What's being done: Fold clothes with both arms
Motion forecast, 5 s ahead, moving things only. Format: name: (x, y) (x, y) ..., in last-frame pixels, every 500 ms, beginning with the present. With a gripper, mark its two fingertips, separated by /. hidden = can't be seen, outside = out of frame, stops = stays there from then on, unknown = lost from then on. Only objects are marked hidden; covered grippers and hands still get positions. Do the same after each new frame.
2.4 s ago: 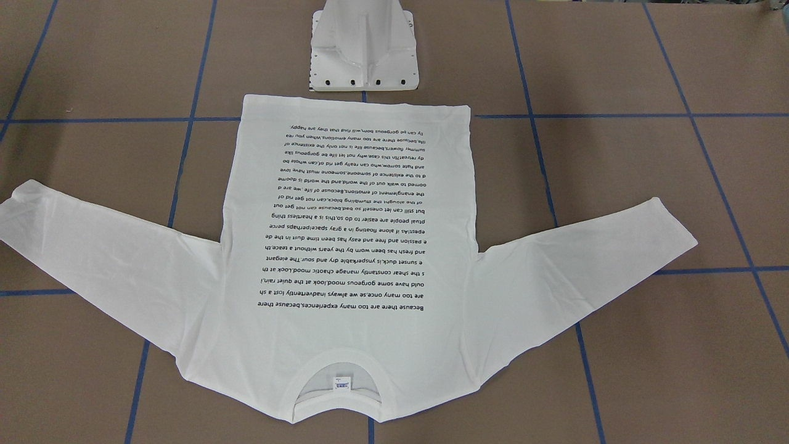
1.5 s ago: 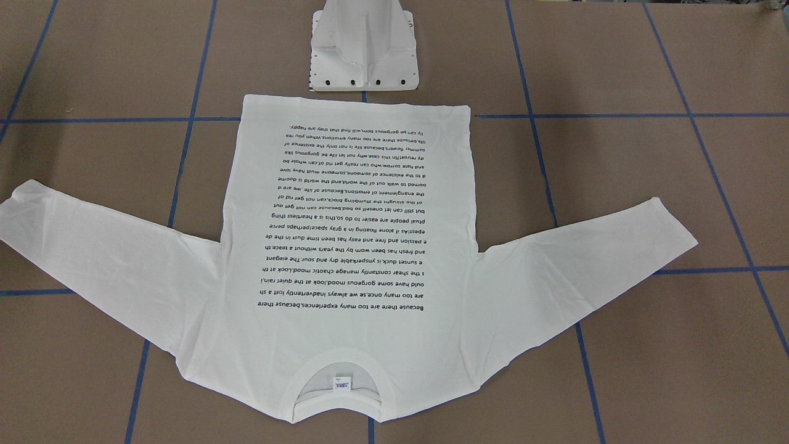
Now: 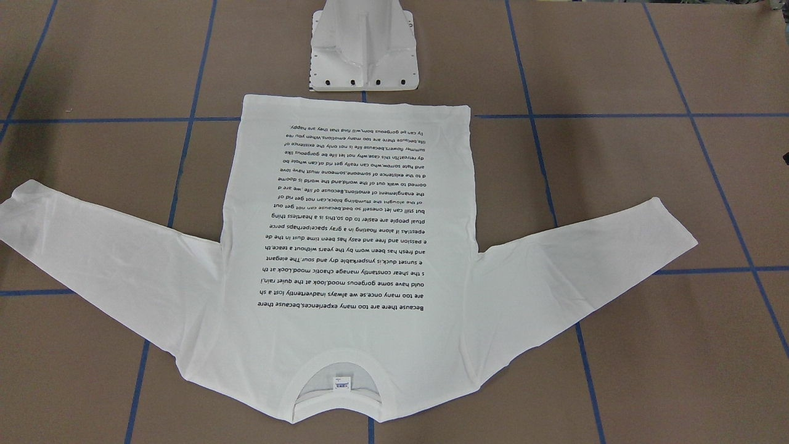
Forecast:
white long-sleeve shirt: (348, 260) (348, 260) (348, 260) (348, 260) (348, 260) (348, 260) (348, 260) (349, 260) (350, 260) (356, 261) (367, 262)
robot's right gripper: outside (25, 202)/outside (24, 198)/outside (23, 200)/outside (21, 202)/outside (23, 203)/outside (20, 205)/(2, 207) (14, 202)/(12, 203) (31, 198)/(30, 198) (68, 208)/(66, 209) (162, 198)/(160, 199)

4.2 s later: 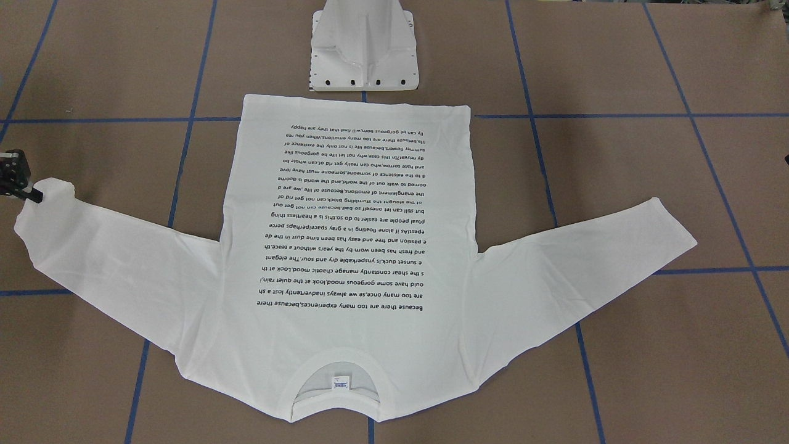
white long-sleeve shirt: (350, 260) (361, 261) (372, 262) (381, 263) (384, 262) (386, 261) stops
robot's right gripper: (49, 202)/(47, 203) (95, 211)/(93, 213) (217, 188)/(215, 190) (308, 204)/(306, 205) (350, 215)/(348, 216) (376, 201)/(374, 202) (394, 178)/(392, 179) (400, 169)/(398, 171) (419, 179)/(417, 180) (451, 206)/(449, 206) (450, 214)/(448, 214)

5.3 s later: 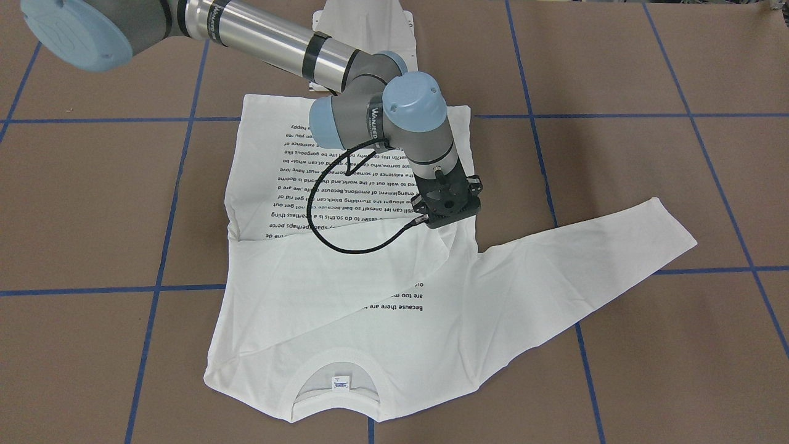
white long-sleeve shirt: (391, 259) (391, 259) (391, 259) (391, 259) (391, 259) (391, 259) (391, 259) (391, 259) (390, 259) (383, 263) (375, 266)
robot's right gripper: (455, 217)/(453, 218) (475, 209)/(462, 214) (489, 205)/(450, 220) (431, 253)/(386, 265) (347, 294)/(299, 302) (275, 332)/(223, 339) (235, 353)/(187, 358) (233, 355)/(204, 358) (219, 358)/(218, 358) (191, 364)/(190, 364) (185, 368)/(172, 369)

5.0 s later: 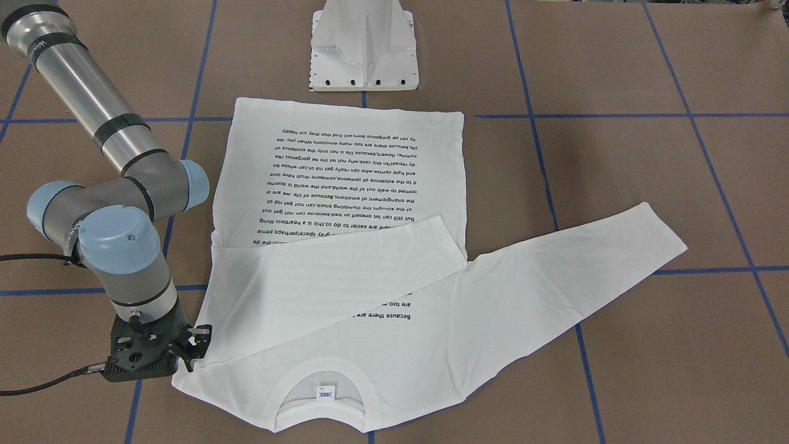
white long-sleeve shirt: (375, 266) (375, 266) (375, 266) (375, 266) (375, 266) (375, 266) (375, 266) (377, 266) (376, 267) (371, 270) (358, 269)
robot's left gripper: outside outside (756, 217)/(716, 217) (702, 222)/(665, 227) (690, 227)/(656, 235) (687, 230)/(658, 237) (682, 234)/(660, 240) (670, 238)/(667, 239) (654, 233)/(653, 233) (601, 226)/(600, 226) (506, 220)/(504, 220)
robot's right gripper: (186, 368)/(170, 370) (185, 356)/(129, 367) (150, 306)/(92, 318) (139, 245)/(79, 252) (145, 233)/(85, 241) (152, 232)/(93, 240) (157, 232)/(98, 240) (157, 232)/(99, 240) (156, 232)/(97, 240) (149, 227)/(91, 234) (123, 197)/(68, 204)

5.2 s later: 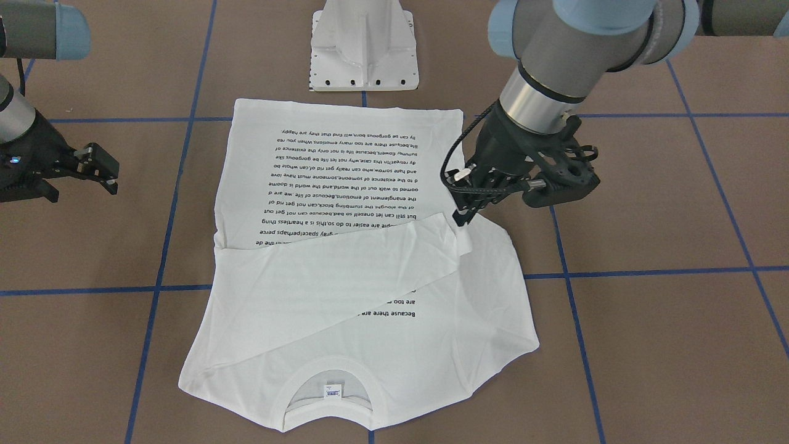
white long-sleeve shirt: (353, 269) (346, 267) (340, 265) stops
robot's left gripper: (463, 222)/(461, 222) (354, 191)/(353, 191) (324, 163)/(322, 163) (309, 196)/(308, 196) (284, 204)/(282, 204) (275, 178)/(254, 179) (307, 173)/(267, 171) (386, 157)/(348, 151) (444, 140)/(404, 133) (473, 135)/(433, 128) (473, 132)/(434, 125)
robot's right gripper: (114, 191)/(59, 198) (105, 186)/(51, 193) (105, 187)/(51, 194) (107, 188)/(52, 195) (107, 189)/(53, 196) (108, 189)/(53, 196) (127, 189)/(75, 198) (190, 175)/(144, 183) (219, 160)/(176, 166) (250, 134)/(210, 139) (265, 113)/(226, 114)

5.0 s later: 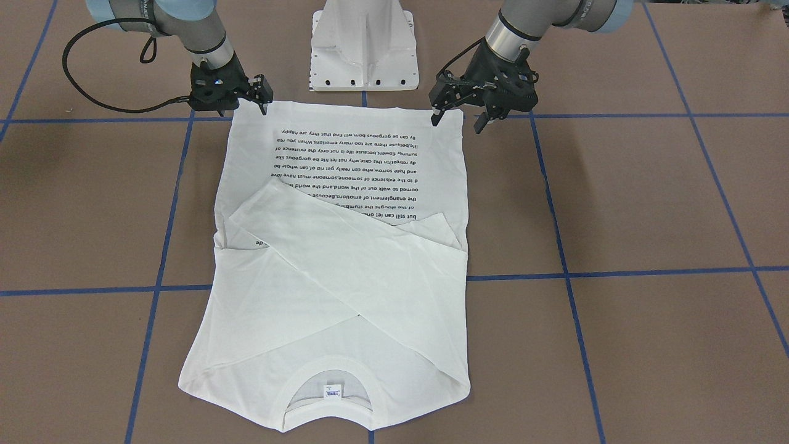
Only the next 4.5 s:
robot's left gripper: (473, 132)/(434, 125) (473, 132)/(433, 124) (473, 132)/(433, 124) (473, 132)/(434, 125) (473, 132)/(434, 125) (473, 132)/(434, 125) (473, 133)/(434, 126) (452, 111)/(415, 110) (455, 103)/(422, 107) (467, 116)/(436, 122)
robot's right gripper: (264, 113)/(225, 114) (260, 109)/(224, 109) (257, 109)/(226, 109) (257, 108)/(227, 107) (254, 107)/(231, 107) (247, 105)/(243, 105) (250, 101)/(248, 101) stops

